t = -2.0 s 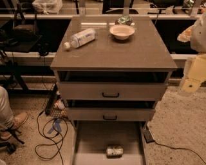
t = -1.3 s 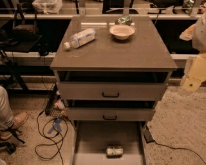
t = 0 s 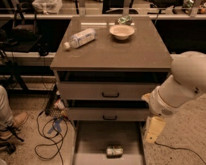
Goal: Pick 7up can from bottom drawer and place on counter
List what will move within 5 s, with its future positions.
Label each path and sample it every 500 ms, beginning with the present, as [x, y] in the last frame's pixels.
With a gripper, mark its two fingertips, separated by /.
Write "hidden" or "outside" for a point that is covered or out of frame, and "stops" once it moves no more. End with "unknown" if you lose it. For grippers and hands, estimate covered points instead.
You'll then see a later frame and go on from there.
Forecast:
robot gripper: [147, 143]/[142, 98] [143, 143]/[141, 99] [133, 148]/[135, 108] [125, 151]/[130, 117] [124, 152]/[129, 119] [121, 156]/[125, 123] [113, 164]/[116, 133] [112, 163]/[116, 133] [111, 163]/[115, 134] [111, 163]/[113, 135] [110, 160]/[112, 140]

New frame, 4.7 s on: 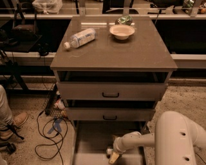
silver and green 7up can: [115, 151] [114, 151] [115, 151] [117, 149] [123, 144] [128, 138] [130, 137] [137, 130] [148, 120] [150, 120] [159, 105]
robot gripper: [110, 163]/[113, 136] [110, 159]/[112, 142] [111, 157]/[112, 143] [114, 156]/[115, 142] [121, 152]/[121, 136] [127, 147]/[127, 131] [129, 145]/[128, 130] [136, 140]/[135, 122] [148, 131]/[146, 110] [150, 131]/[148, 110] [158, 116]/[157, 95]

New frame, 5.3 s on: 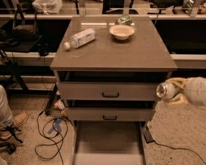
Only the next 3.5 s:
silver and green 7up can: [168, 91] [173, 69] [178, 62] [164, 44] [150, 38] [139, 37] [131, 39] [128, 37]
robot gripper: [166, 103]/[166, 81] [169, 82]/[173, 59] [173, 74]/[177, 52] [160, 57]/[164, 34] [148, 50]/[151, 28] [137, 49]/[139, 28] [129, 49]/[133, 28] [127, 48]/[129, 27]

